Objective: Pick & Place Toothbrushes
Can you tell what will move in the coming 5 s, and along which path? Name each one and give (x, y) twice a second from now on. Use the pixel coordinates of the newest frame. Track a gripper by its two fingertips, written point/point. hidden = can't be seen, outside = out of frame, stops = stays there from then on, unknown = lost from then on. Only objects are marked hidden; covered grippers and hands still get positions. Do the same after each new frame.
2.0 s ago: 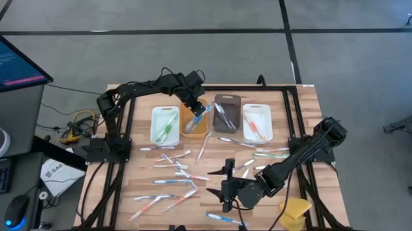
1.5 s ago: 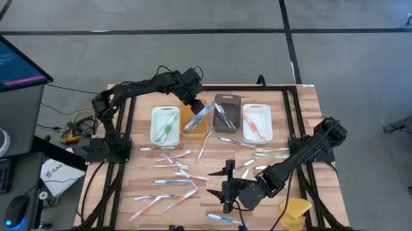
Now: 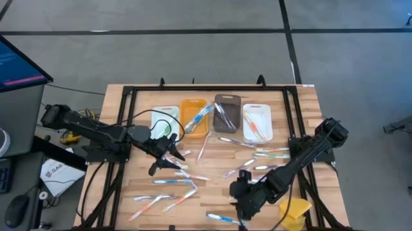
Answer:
green toothbrush: hidden hidden hidden hidden (256, 186) (255, 191) (251, 192) (249, 192) stops
blue toothbrush: hidden hidden hidden (268, 185) (266, 186) (265, 191) (262, 192) (260, 192) stops
robot's right gripper: (231, 203)/(231, 190) (251, 188)/(255, 176) (249, 189)/(251, 177) (247, 190)/(248, 178) (246, 191)/(247, 181) (245, 189)/(245, 188) (240, 189)/(240, 189) (240, 191)/(240, 190) (238, 192)/(238, 191) stops

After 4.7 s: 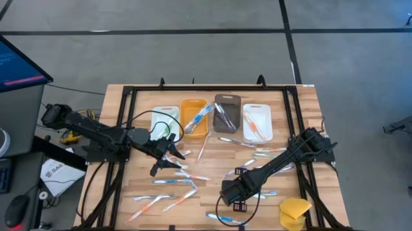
green toothbrush: (247, 193) (247, 193) (247, 193) hidden (201, 187) (192, 178) (188, 174) (187, 171) (187, 169) (187, 169) (188, 162)
robot's left gripper: (185, 160)/(181, 168) (185, 160)/(181, 168) (186, 158)/(183, 166) (189, 165)/(185, 173) (193, 171)/(189, 180) (195, 166)/(192, 174) (195, 164)/(192, 173) (195, 164)/(194, 169) (194, 167)/(194, 168) (195, 167)/(194, 168) (196, 163)/(195, 165)
robot's right gripper: (237, 193)/(237, 192) (237, 193)/(237, 192) (236, 193)/(236, 193) (210, 191)/(210, 191) (190, 188)/(189, 187) (180, 175)/(180, 174) (179, 171)/(179, 170) (179, 170)/(179, 170) (179, 171)/(179, 167) (188, 176)/(188, 167) (208, 181)/(209, 175)

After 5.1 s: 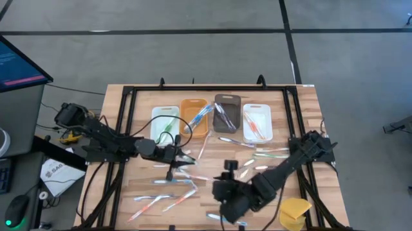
green toothbrush: (188, 160) (183, 141) (173, 126) (169, 124) (168, 126) stops
robot's left gripper: (196, 161)/(195, 162) (189, 142)/(189, 144) (174, 127)/(175, 128) (169, 122)/(170, 122) (168, 126)/(169, 127) (166, 127)/(169, 128) (166, 125)/(169, 127) (171, 116)/(174, 119) (176, 128)/(178, 132) (181, 141)/(182, 146) (183, 154)/(183, 160)
robot's right gripper: (213, 183)/(214, 177) (225, 189)/(225, 185) (224, 186)/(225, 182) (224, 185)/(225, 181) (224, 184)/(225, 180) (224, 184)/(225, 180) (228, 178)/(229, 174) (238, 177)/(239, 173) (234, 188)/(234, 177) (231, 194)/(229, 184) (233, 198)/(230, 190)

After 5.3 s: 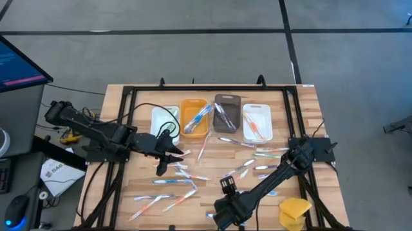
orange toothbrush: (236, 183) (236, 183) (235, 183) (235, 183) hidden hidden hidden hidden (257, 119) (256, 120) (255, 122)
robot's left gripper: (184, 153)/(183, 159) (185, 155)/(184, 161) (186, 157)/(185, 162) (188, 156)/(187, 162) (187, 159)/(186, 165) (187, 159)/(186, 165) (189, 165)/(188, 171) (191, 167)/(190, 173) stops
robot's right gripper: (231, 198)/(228, 190) (229, 198)/(226, 190) (228, 198)/(225, 190) (227, 197)/(225, 191) (226, 193)/(226, 192) (228, 180)/(228, 179) (242, 152)/(242, 150) (262, 117)/(263, 116) (257, 105)/(258, 105) (249, 107)/(250, 107) (249, 114)/(250, 113)

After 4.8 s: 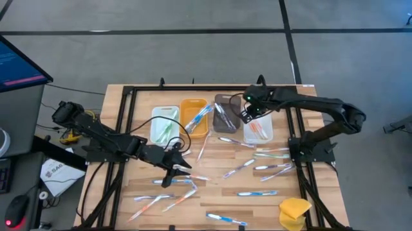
purple toothbrush: (239, 168) (239, 168) (239, 168) (239, 168) (239, 168) (239, 168) hidden hidden hidden hidden (230, 130)
robot's right gripper: (249, 111)/(250, 111) (248, 115)/(249, 114) (247, 118)/(253, 113) (243, 120)/(247, 114) (242, 151)/(242, 143) (234, 175)/(233, 168) (231, 176)/(230, 171) (229, 174)/(228, 172) (232, 172)/(232, 172) (224, 153)/(224, 153) (215, 125)/(215, 125)

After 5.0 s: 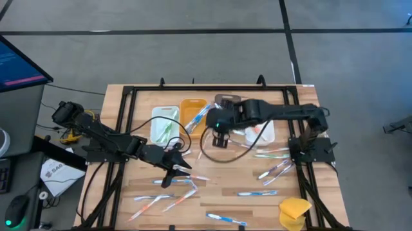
purple toothbrush: (230, 130) (227, 120) (224, 114) (223, 111) (224, 112) stops
robot's left gripper: (191, 169)/(190, 175) (192, 169)/(190, 175) (192, 168)/(191, 174) (193, 168)/(192, 174) (193, 168)/(192, 174) (193, 168)/(192, 174) (194, 168)/(192, 174) (194, 168)/(193, 174) (195, 166)/(194, 172) (191, 176)/(188, 182) (171, 172)/(169, 178)
robot's right gripper: (215, 125)/(215, 125) (217, 111)/(217, 111) (213, 100)/(213, 100) (216, 100)/(216, 100) (220, 104)/(220, 104) (222, 106)/(223, 105) (218, 106)/(221, 103) (222, 131)/(223, 126) (229, 161)/(229, 155) (222, 177)/(221, 171) (216, 181)/(215, 175)

